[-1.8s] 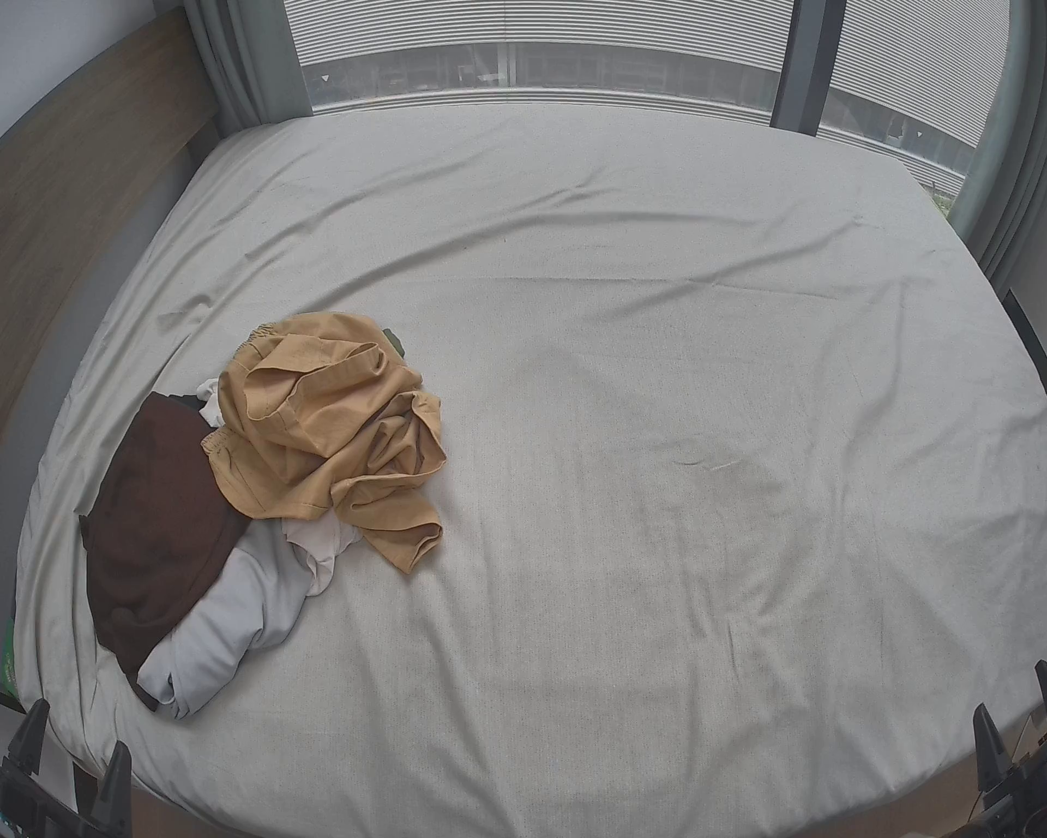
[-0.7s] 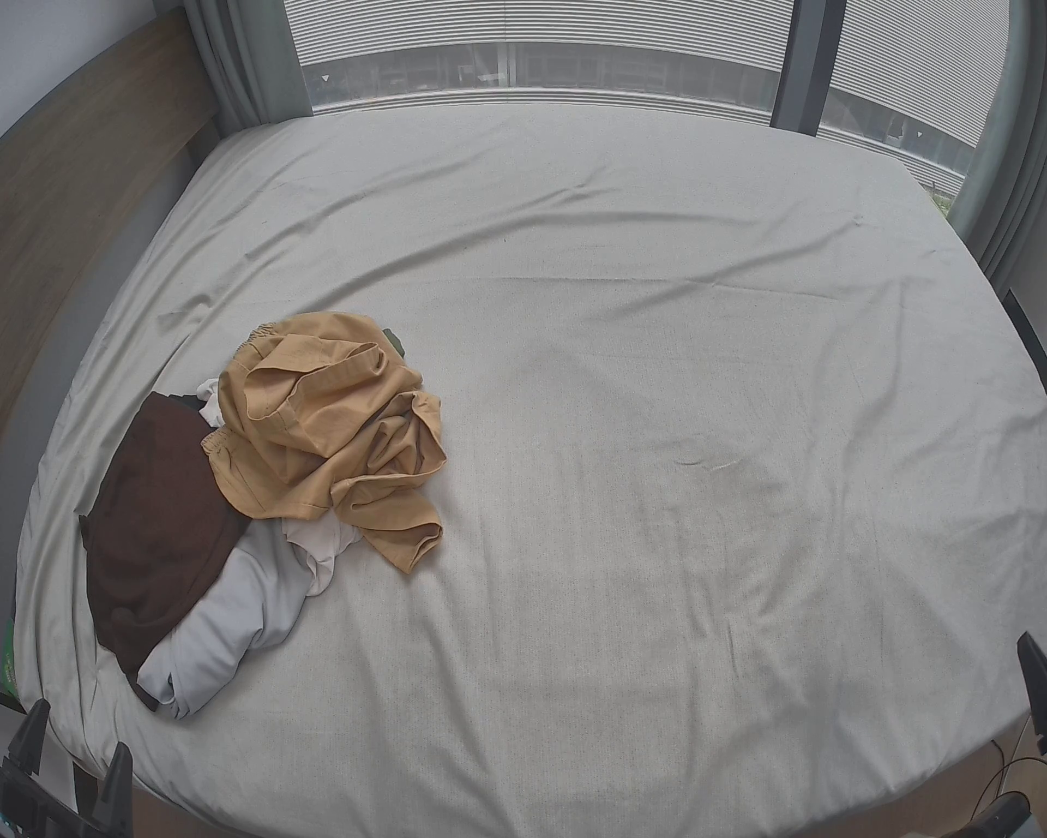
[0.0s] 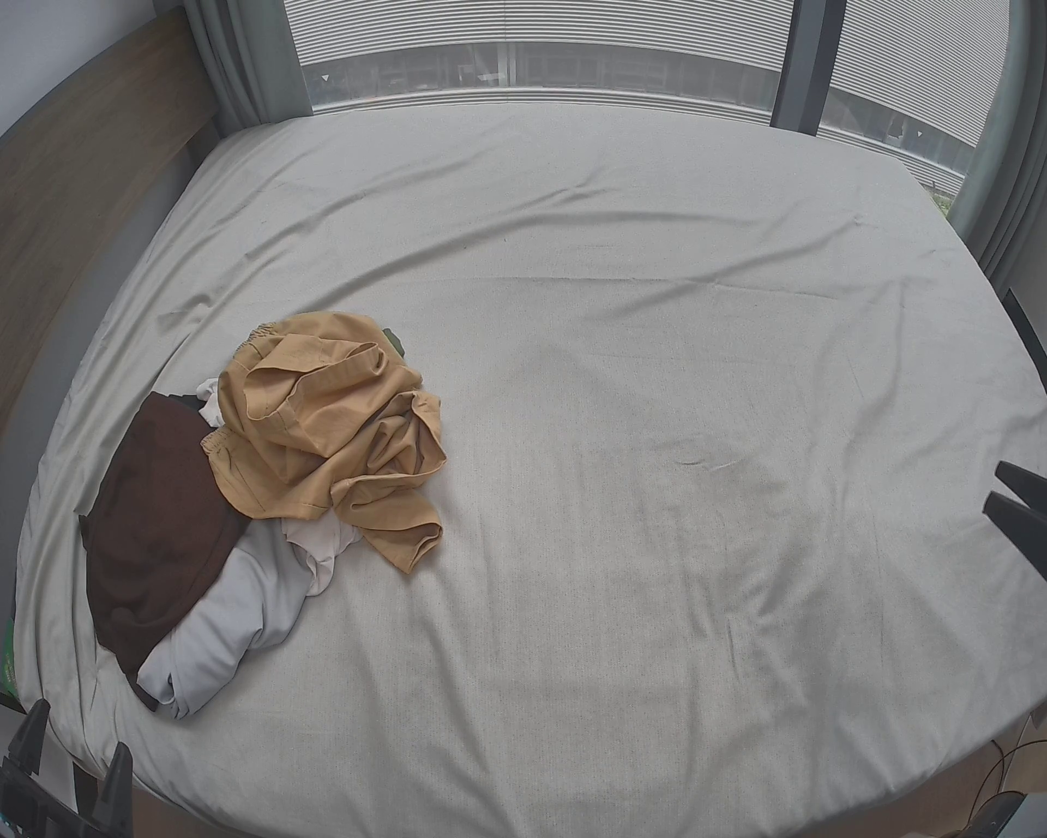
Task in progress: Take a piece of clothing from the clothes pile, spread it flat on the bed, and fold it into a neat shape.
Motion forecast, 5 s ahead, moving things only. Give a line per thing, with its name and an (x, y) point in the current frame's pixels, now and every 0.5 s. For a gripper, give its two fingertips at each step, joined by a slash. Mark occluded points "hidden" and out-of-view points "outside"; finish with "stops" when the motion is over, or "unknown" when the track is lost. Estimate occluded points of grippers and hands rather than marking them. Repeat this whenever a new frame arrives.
robot's right gripper: (985, 477)/(995, 451) (806, 443)/(843, 448) (645, 449)/(705, 454) (531, 483)/(603, 481) (467, 517)/(543, 509) (428, 528)/(502, 519) (387, 546)/(461, 536) (370, 546)/(443, 538) (370, 548)/(432, 542) (415, 551)/(419, 550) (452, 565)/(456, 565)

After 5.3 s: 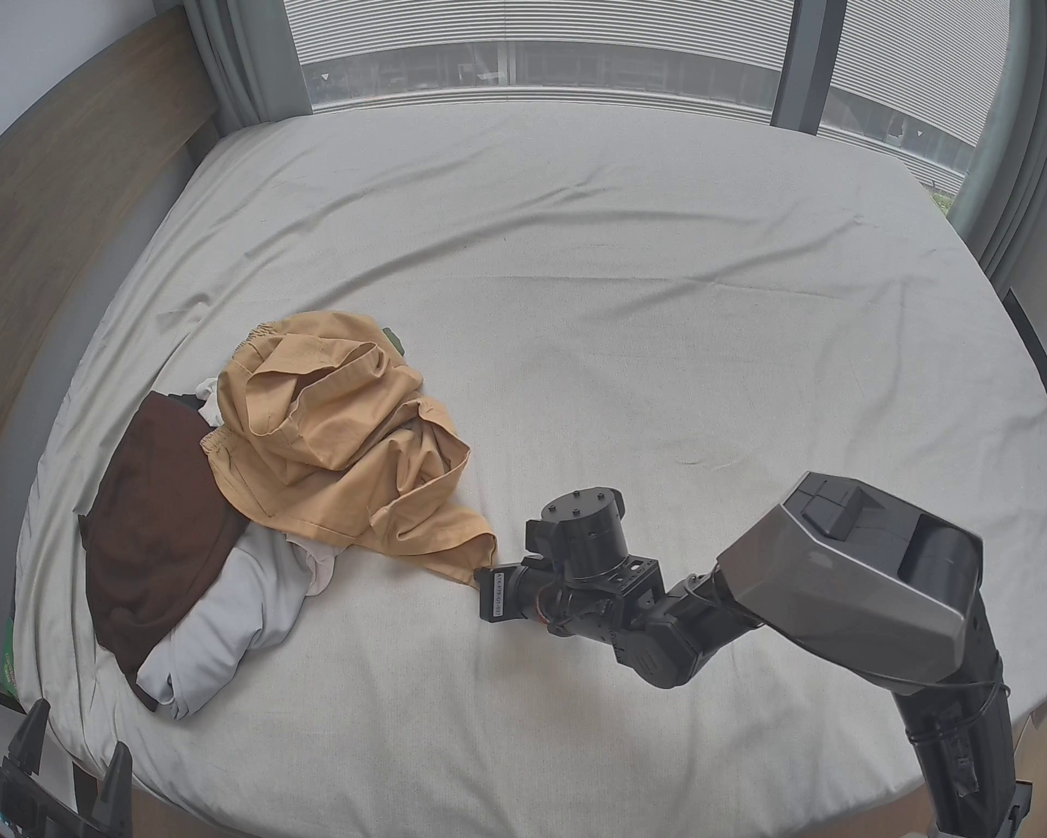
tan drawstring shorts: (342, 447) (348, 455) (355, 465) (358, 472) (358, 473) (359, 474) (361, 476) (375, 486) (400, 510) (430, 537) (462, 567)
robot's right gripper: (483, 566)/(487, 566) (518, 579)/(522, 579) (544, 600)/(548, 599) (573, 610)/(577, 609) (520, 602)/(580, 589) (477, 602)/(545, 588) (519, 606)/(523, 606) (553, 636)/(557, 635) (585, 671)/(589, 670) (627, 704)/(631, 703) (675, 729)/(679, 728)

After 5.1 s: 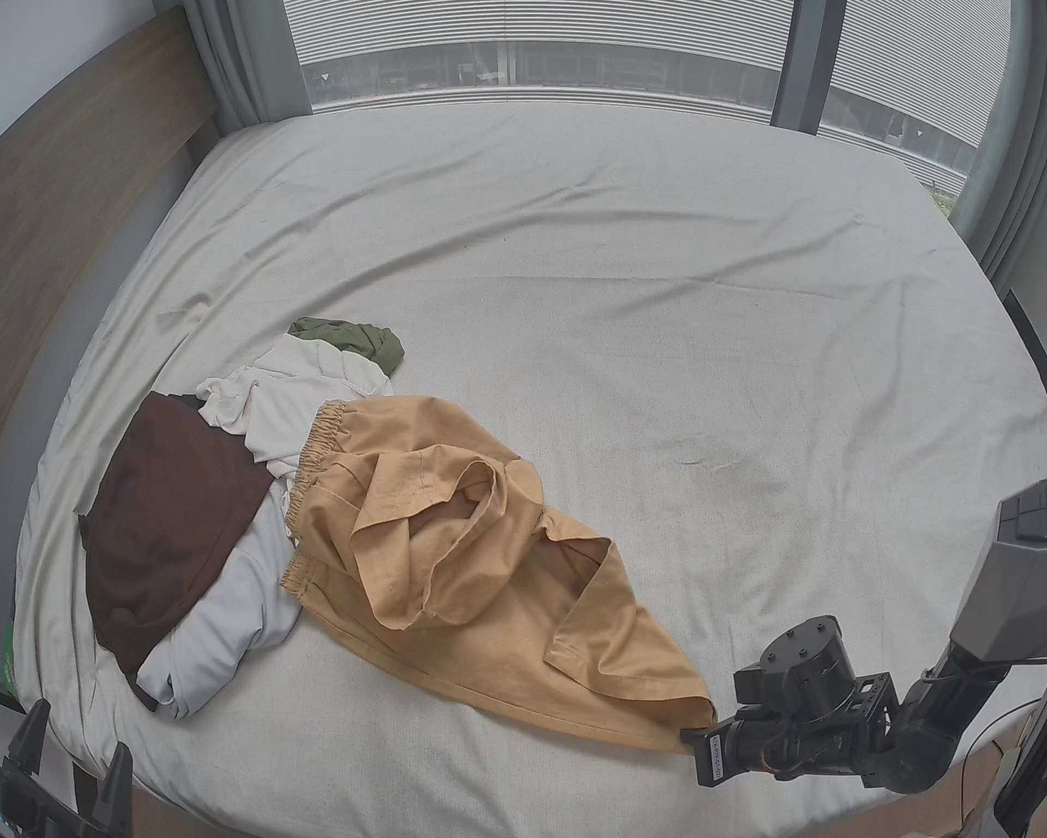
tan drawstring shorts: (468, 573) (493, 579) (519, 586) stops
robot's left gripper: (47, 700)/(121, 744) (47, 700)/(121, 744) (47, 700)/(121, 744) (47, 700)/(121, 744) (47, 700)/(122, 744) (51, 701)/(127, 749) outside/(51, 707) (30, 553)/(51, 596) (184, 480)/(228, 495) (229, 500)/(281, 501) (272, 545)/(323, 540)
robot's right gripper: (686, 727)/(689, 725) (737, 687)/(740, 686) (770, 657)/(773, 656) (766, 660)/(770, 659) (725, 635)/(791, 622) (678, 624)/(745, 594) (593, 642)/(664, 597) (578, 613)/(644, 559) (595, 605)/(651, 547) (550, 599)/(613, 550) (557, 599)/(617, 548)

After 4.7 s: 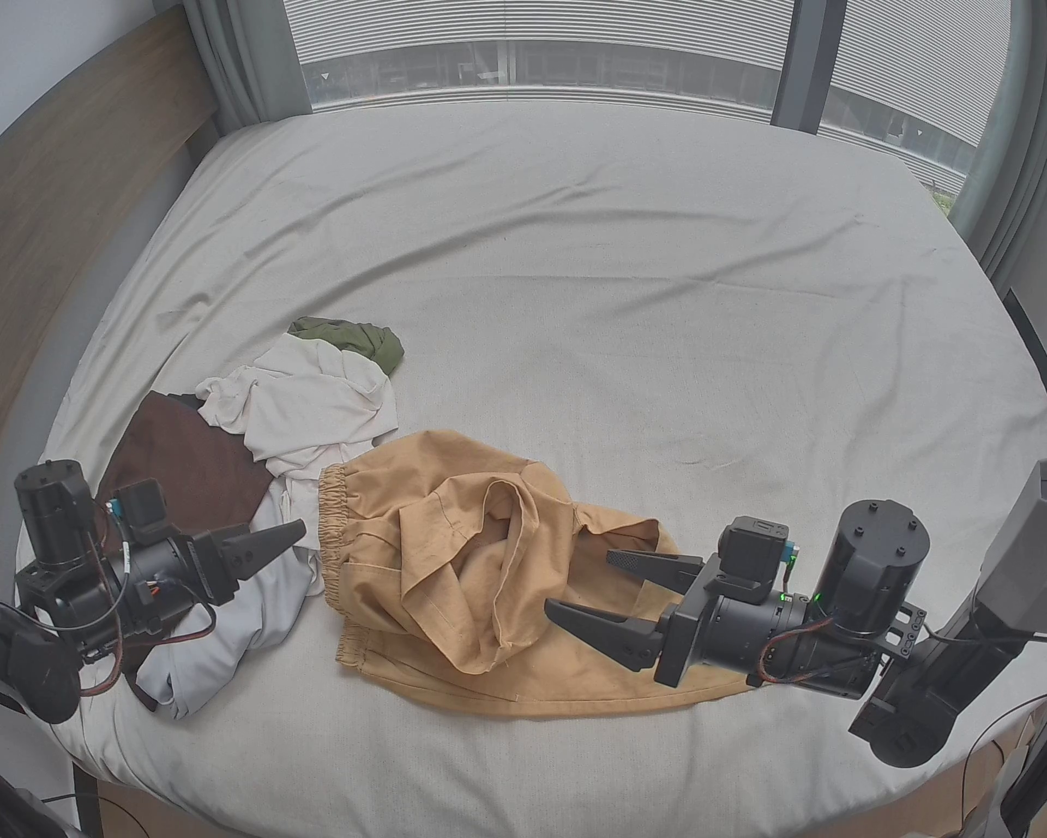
tan drawstring shorts: (520, 588) (520, 588) (520, 588) (520, 588) (522, 588) (523, 588) (525, 588) (526, 587) (526, 576) (528, 568) (526, 568)
robot's left gripper: (250, 531)/(303, 530) (283, 544)/(334, 539) (308, 555)/(353, 541) (328, 560)/(369, 542) (349, 549)/(382, 522) (367, 556)/(403, 533) (396, 551)/(407, 544) (389, 490)/(390, 489) (401, 443)/(403, 442) (391, 413)/(392, 412) (374, 385)/(375, 383)
robot's right gripper: (549, 598)/(612, 550) (570, 617)/(626, 566) (594, 625)/(644, 575) (597, 624)/(647, 574) (596, 625)/(647, 575) (596, 625)/(647, 575) (597, 625)/(647, 575) (598, 622)/(649, 573) (605, 609)/(655, 563) (665, 546)/(714, 520) (705, 528)/(751, 513)

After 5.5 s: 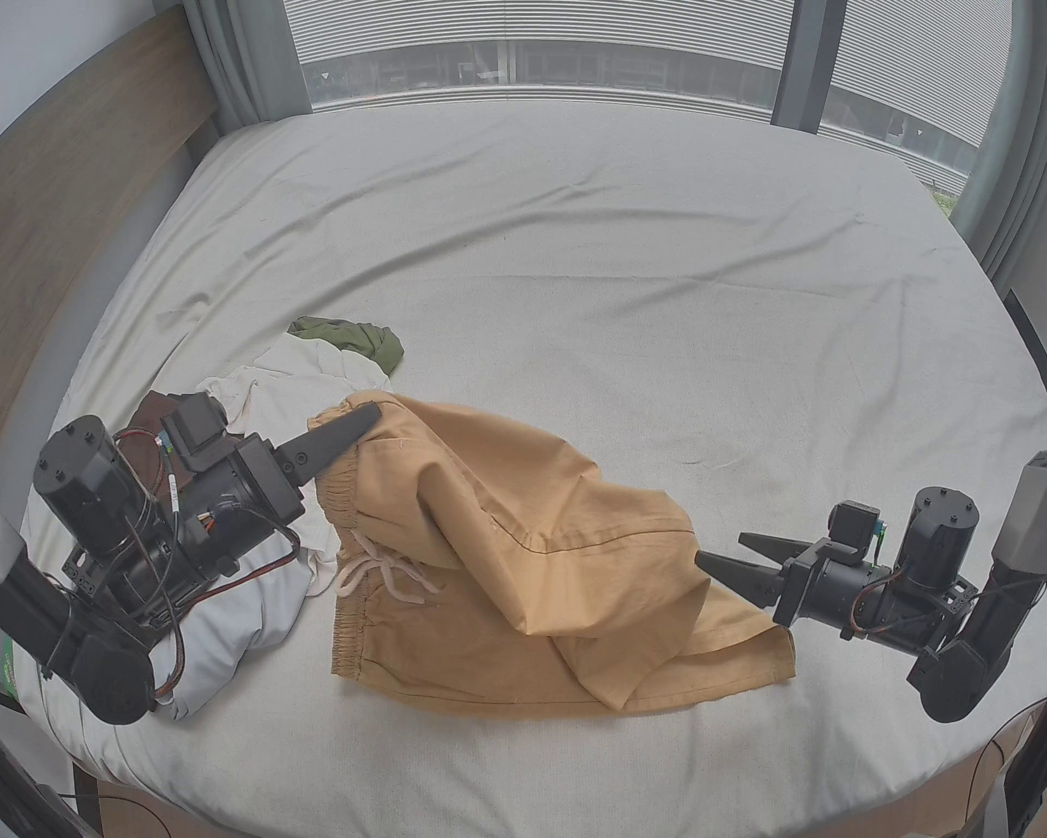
tan drawstring shorts: (523, 570) (520, 574) (520, 576) (520, 573) (523, 573) (527, 574) (529, 574) (531, 572) (535, 565) (540, 549) (545, 534)
robot's left gripper: (369, 411)/(371, 410) (356, 431)/(359, 430) (355, 431)/(357, 430) (353, 425)/(355, 425) (350, 428)/(352, 428) (350, 436)/(352, 435) (354, 439)/(356, 438) (354, 438)/(357, 437) (354, 428)/(356, 427) (330, 403)/(332, 402) (310, 383)/(312, 382)
robot's right gripper: (700, 557)/(743, 538) (682, 617)/(725, 595) (637, 642)/(681, 623) (617, 613)/(658, 599) (647, 546)/(677, 539) (638, 533)/(668, 539) (636, 490)/(659, 519) (649, 510)/(650, 512) (697, 441)/(698, 442) (740, 408)/(740, 409) (775, 374)/(775, 375)

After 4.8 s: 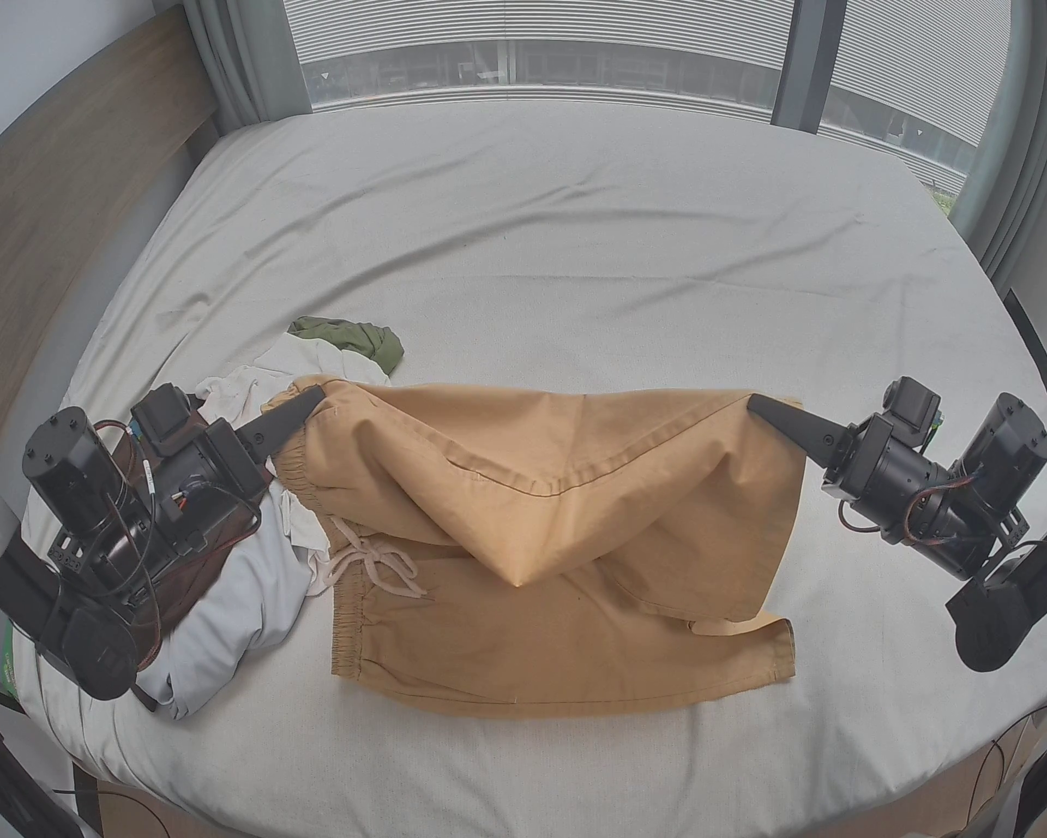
tan drawstring shorts: (543, 540) (551, 525) (558, 513) (563, 505) (565, 499) (566, 496) (565, 495) (560, 493) stops
robot's left gripper: (314, 390)/(316, 389) (304, 386)/(306, 385) (298, 381)/(299, 380) (296, 380)/(298, 378) (294, 380)/(296, 379) (291, 380)/(293, 378) (290, 378)/(292, 377) (282, 373)/(284, 371) (286, 367)/(288, 365) (312, 356)/(314, 354) (331, 335)/(333, 333)
robot's right gripper: (761, 389)/(762, 390) (800, 350)/(800, 351) (823, 329)/(823, 331) (839, 321)/(839, 322) (849, 314)/(848, 315) (855, 313)/(855, 314) (854, 315)/(854, 316) (845, 309)/(845, 310) (815, 318)/(815, 319) (792, 311)/(793, 312) (779, 292)/(779, 293)

